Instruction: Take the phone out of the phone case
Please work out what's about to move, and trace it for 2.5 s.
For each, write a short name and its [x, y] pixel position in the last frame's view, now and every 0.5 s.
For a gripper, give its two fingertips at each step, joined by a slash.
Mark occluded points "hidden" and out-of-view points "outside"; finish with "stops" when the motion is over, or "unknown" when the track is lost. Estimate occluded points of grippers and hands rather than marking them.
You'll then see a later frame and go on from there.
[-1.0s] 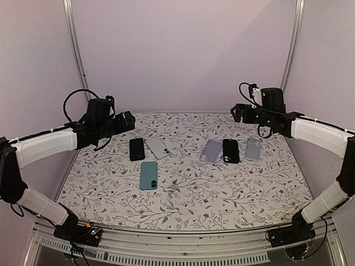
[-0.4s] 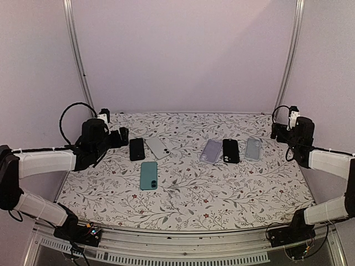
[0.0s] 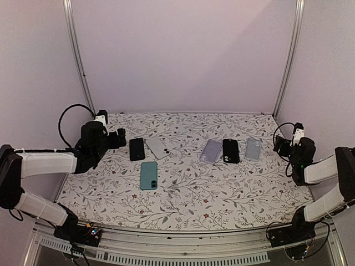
robot's left gripper: [104, 133]/[124, 131] [87, 133]/[108, 129] [73, 143]/[93, 139] [79, 140]/[99, 139] [81, 137]/[101, 138] [81, 137]/[101, 138]

